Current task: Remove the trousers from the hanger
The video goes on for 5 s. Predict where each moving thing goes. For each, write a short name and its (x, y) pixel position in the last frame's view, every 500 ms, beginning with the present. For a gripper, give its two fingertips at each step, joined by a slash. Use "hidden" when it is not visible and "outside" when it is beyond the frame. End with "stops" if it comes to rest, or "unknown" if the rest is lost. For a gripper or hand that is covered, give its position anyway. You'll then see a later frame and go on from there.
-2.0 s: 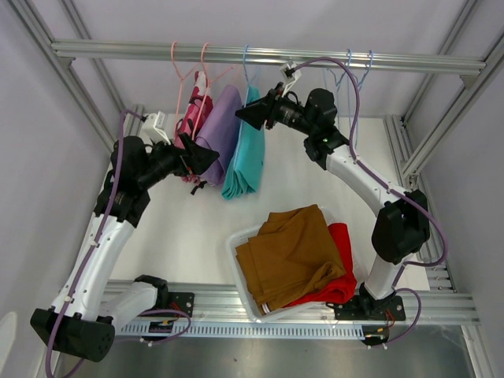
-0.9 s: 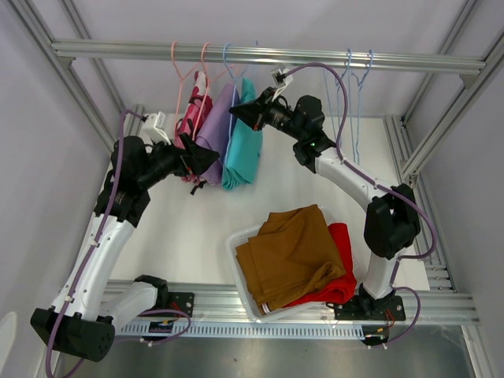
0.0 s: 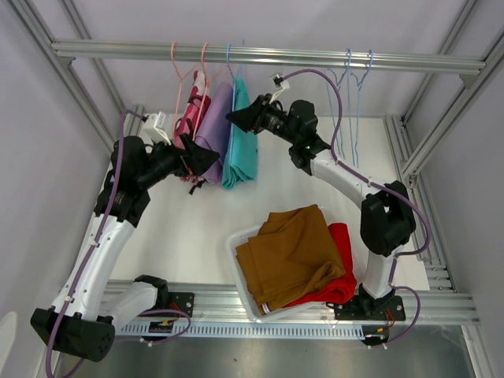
teal trousers: (241, 137) (241, 138) (243, 137) (242, 142) (239, 129) (252, 145) (265, 174) (267, 173) (267, 166) stops
blue wire hanger: (235, 101) (236, 101) (238, 99) (236, 103) (229, 86) (252, 106) (274, 150) (288, 169) (286, 161) stops
robot's left gripper: (198, 154)/(218, 154) (198, 154)/(218, 154) (198, 154)/(218, 154) (199, 155)/(219, 155) (199, 155)/(219, 155) (200, 155)/(220, 155) (204, 157)/(224, 157) (230, 174)/(252, 185) (242, 189)/(269, 205) (241, 189)/(270, 201) (260, 200)/(287, 214)
robot's right gripper: (227, 116)/(231, 115) (217, 121)/(220, 120) (222, 117)/(222, 117) (219, 119)/(219, 119) (214, 109)/(214, 109) (242, 120)/(242, 120) (281, 171)/(281, 171) (285, 177)/(285, 177) (282, 167)/(282, 167) stops

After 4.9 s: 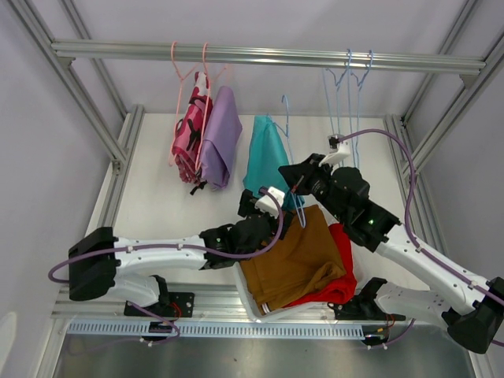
teal trousers: (269, 168) (269, 169) (270, 169) (270, 169) (268, 170) (267, 171) (266, 171) (266, 172) (260, 172) (248, 173) (235, 176)
blue wire hanger: (287, 161) (291, 163) (292, 165) (291, 167) (290, 169) (288, 170) (288, 169) (288, 167) (285, 171) (281, 180) (278, 183)
robot's left gripper: (259, 199)/(286, 213) (263, 200)/(289, 214) (255, 190)/(281, 200) (254, 189)/(280, 199) (254, 184)/(281, 194) (255, 184)/(283, 195) (267, 184)/(283, 190) (277, 186)/(279, 186) (278, 182)/(278, 182) (257, 168)/(257, 168) (230, 160)/(230, 160)
robot's right gripper: (281, 167)/(281, 167) (284, 170)/(284, 170) (286, 172)/(286, 172) (284, 175)/(284, 175) (280, 176)/(280, 176) (278, 176)/(278, 176) (278, 175)/(278, 175) (277, 173)/(277, 173) (278, 175)/(278, 175) (279, 187)/(279, 187) (280, 190)/(280, 190)

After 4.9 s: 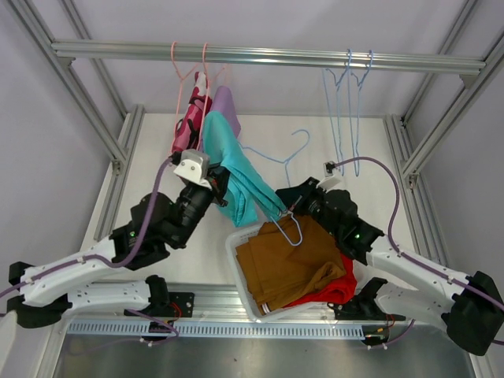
teal trousers: (235, 174) (241, 190) (207, 204) (222, 213) (260, 226) (277, 234) (284, 237) (286, 239) stops
blue wire hanger: (277, 183) (283, 185) (290, 186) (294, 187) (310, 163) (314, 161) (321, 153) (323, 152) (323, 159) (325, 160) (327, 146)
robot's left gripper: (232, 160)/(232, 160) (216, 167)/(216, 167) (195, 169)/(195, 169) (224, 182)/(224, 182) (270, 213)/(270, 213) (298, 245)/(301, 252) (299, 244)/(313, 279) (290, 215)/(315, 240) (288, 249)/(312, 263) (284, 255)/(311, 273) (232, 175)/(265, 189)
robot's right gripper: (278, 190)/(278, 190) (288, 194)/(288, 194) (294, 195)/(294, 195) (296, 196)/(296, 196) (310, 174)/(310, 174) (314, 174)/(314, 174) (325, 161)/(325, 161) (324, 163)/(324, 163) (326, 174)/(326, 174) (325, 171)/(325, 171) (335, 157)/(335, 157)

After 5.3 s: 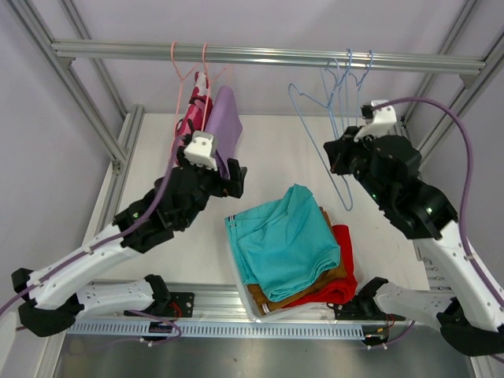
blue wire hanger: (324, 131) (321, 120) (330, 109) (328, 107) (324, 109) stops
robot's left gripper: (212, 159)/(244, 167) (213, 165)/(244, 173) (216, 166)/(246, 175) (221, 169)/(250, 178) (223, 169)/(251, 179) (221, 168)/(250, 179) (176, 157)/(209, 161) (128, 160)/(162, 152) stops
robot's right gripper: (326, 144)/(326, 144) (317, 131)/(317, 131) (334, 120)/(334, 120) (324, 126)/(324, 126) (314, 141)/(325, 142) (317, 158)/(335, 158) (321, 157)/(340, 155) (249, 142)/(267, 135) (209, 146)/(224, 138) (182, 138)/(197, 130) (183, 136)/(190, 132)

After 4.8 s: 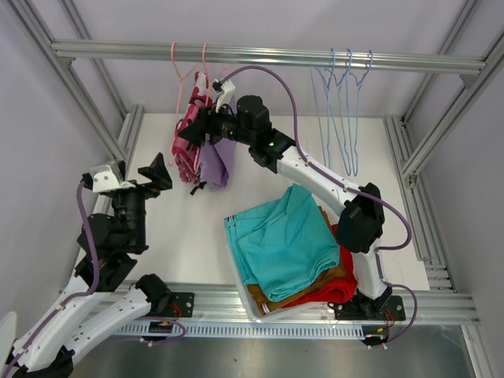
purple trousers: (220, 138) (218, 137) (218, 135) (225, 138) (235, 152) (267, 158) (271, 164) (267, 167) stops
pink wire hanger: (209, 106) (208, 105) (209, 101) (219, 98) (240, 103) (267, 118) (281, 131) (282, 137) stops
robot's left gripper: (126, 160)/(160, 152) (128, 159)/(162, 152) (130, 158)/(165, 153) (133, 158)/(168, 153) (158, 157)/(192, 159) (216, 172)/(246, 186) (234, 182)/(263, 196) (251, 190)/(278, 205) (255, 190)/(282, 203) (250, 183)/(278, 195) (252, 182)/(280, 194)
robot's right gripper: (179, 135)/(191, 128) (194, 135)/(194, 135) (200, 132)/(200, 132) (211, 120)/(212, 119) (237, 122)/(237, 122) (264, 138)/(265, 138) (275, 150)/(276, 150) (278, 153)/(278, 153) (277, 155)/(278, 155) stops

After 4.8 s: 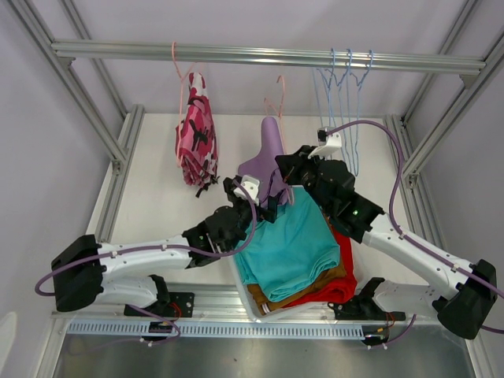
purple trousers: (265, 166) (265, 165) (262, 163) (259, 162) (257, 165) (252, 167) (249, 164) (254, 177) (257, 204) (273, 223) (281, 234)
pink wire hanger: (280, 139) (277, 140) (279, 143) (282, 151) (278, 150) (271, 149) (268, 143) (272, 142) (284, 140) (298, 136) (309, 142)
robot's left gripper: (251, 181)/(279, 193) (255, 182)/(282, 193) (256, 173)/(273, 178) (277, 172)/(277, 172) (281, 175)/(281, 175) (265, 164)/(265, 164) (258, 156)/(258, 156) (246, 135)/(246, 135) (261, 181)/(261, 181) (313, 245)/(313, 245) (307, 274)/(320, 288)
robot's right gripper: (277, 157)/(277, 157) (274, 157)/(274, 157) (277, 160)/(277, 161) (280, 169)/(280, 169) (280, 169)/(281, 169) (279, 169)/(279, 169) (272, 164)/(272, 164) (276, 161)/(276, 161) (285, 158)/(285, 158) (303, 155)/(303, 155) (314, 161)/(314, 161)

